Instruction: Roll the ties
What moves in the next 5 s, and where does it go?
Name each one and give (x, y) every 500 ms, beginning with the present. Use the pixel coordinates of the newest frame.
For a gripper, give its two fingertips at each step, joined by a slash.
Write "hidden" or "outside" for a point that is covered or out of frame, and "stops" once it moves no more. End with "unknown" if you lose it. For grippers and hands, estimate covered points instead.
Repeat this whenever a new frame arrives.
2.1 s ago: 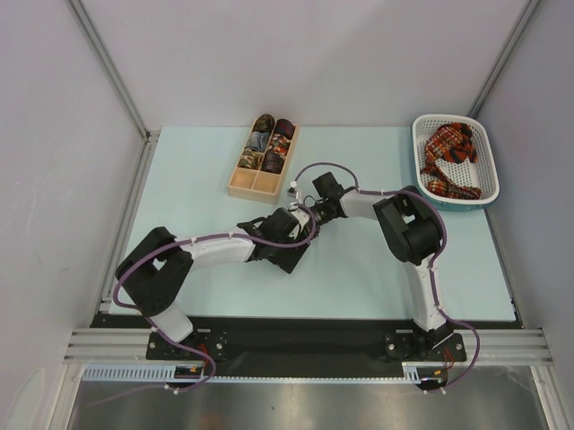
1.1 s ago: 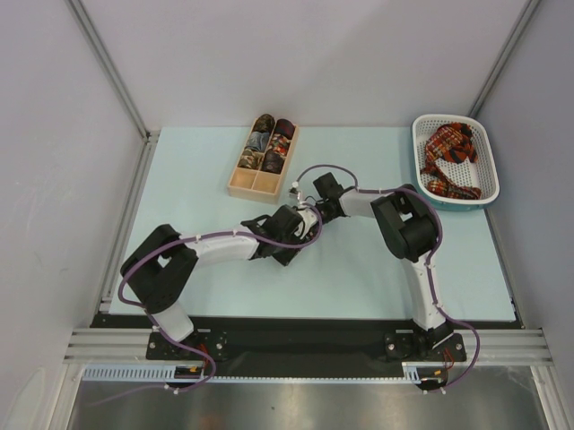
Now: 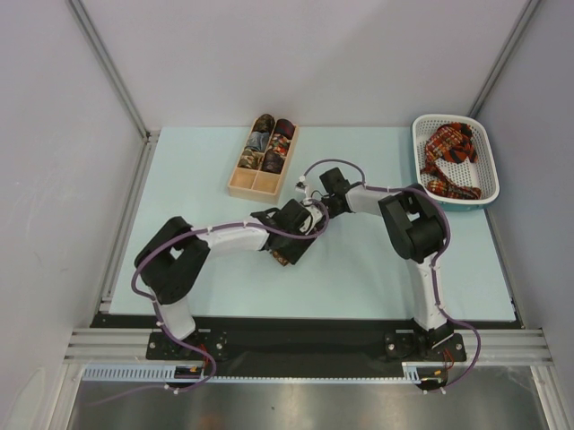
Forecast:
robot's left gripper: (281, 244)/(296, 257) (285, 245)/(295, 254) (286, 246)/(294, 253) (287, 245)/(295, 252) (288, 246)/(296, 252) (289, 247)/(297, 253) (289, 248)/(297, 254) (289, 248)/(296, 254) (289, 248)/(297, 254) (285, 238)/(305, 254) (252, 196)/(280, 202)
robot's right gripper: (292, 243)/(293, 243) (291, 243)/(292, 243) (313, 227)/(318, 228) (337, 241)/(349, 238) (313, 283)/(325, 271) (278, 276)/(289, 260) (281, 260)/(290, 245) (287, 255)/(293, 242) (290, 252)/(293, 245) stops

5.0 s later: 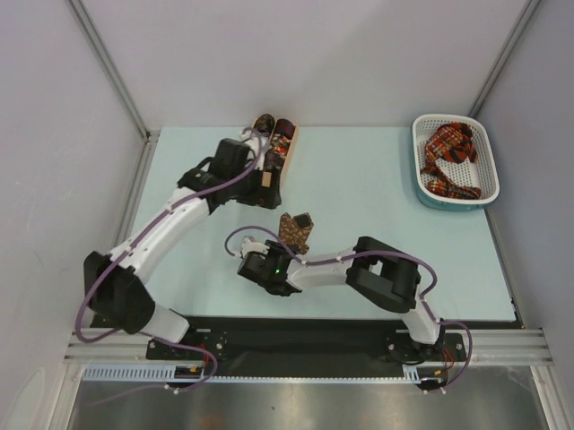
brown patterned tie: (295, 233) (288, 231) (299, 219) (318, 205) (336, 196) (337, 195) (317, 204) (318, 210) (309, 214) (300, 218) (295, 220)
wooden compartment box with rolled ties: (264, 160) (264, 160) (264, 160) (262, 159) (260, 157) (263, 164) (280, 181) (296, 188) (302, 192) stops
robot's left gripper: (251, 196)/(280, 202) (227, 211)/(254, 207) (224, 204)/(252, 198) (217, 178)/(242, 172) (227, 182)/(236, 180) (234, 192)/(234, 192) (253, 210)/(253, 210) (269, 218)/(269, 218) (272, 226)/(285, 226) (260, 228)/(273, 227) (261, 227)/(274, 225)
robot's right gripper: (291, 255)/(295, 247) (289, 250)/(296, 243) (303, 225)/(310, 222) (325, 196)/(334, 194) (340, 194)/(349, 193) (341, 195)/(350, 194) (317, 203)/(326, 201) (307, 207)/(316, 206) (295, 209)/(304, 208) (288, 219)/(298, 218) (286, 226)/(300, 226)

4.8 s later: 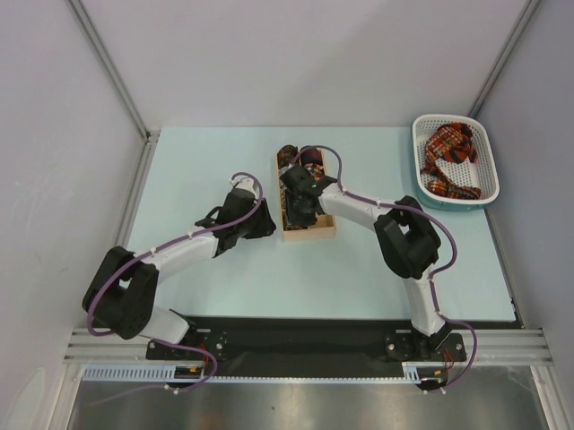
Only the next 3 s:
robot's left gripper: (262, 228)/(275, 226) (260, 226)/(274, 225) (258, 227)/(272, 226) (257, 226)/(271, 225) (255, 225)/(269, 224) (236, 226)/(263, 224) (225, 244)/(251, 246)
robot's right gripper: (289, 227)/(299, 227) (285, 226)/(304, 225) (286, 225)/(306, 223) (289, 225)/(299, 224) (279, 218)/(301, 216) (298, 208)/(329, 204) (351, 235)/(382, 234)

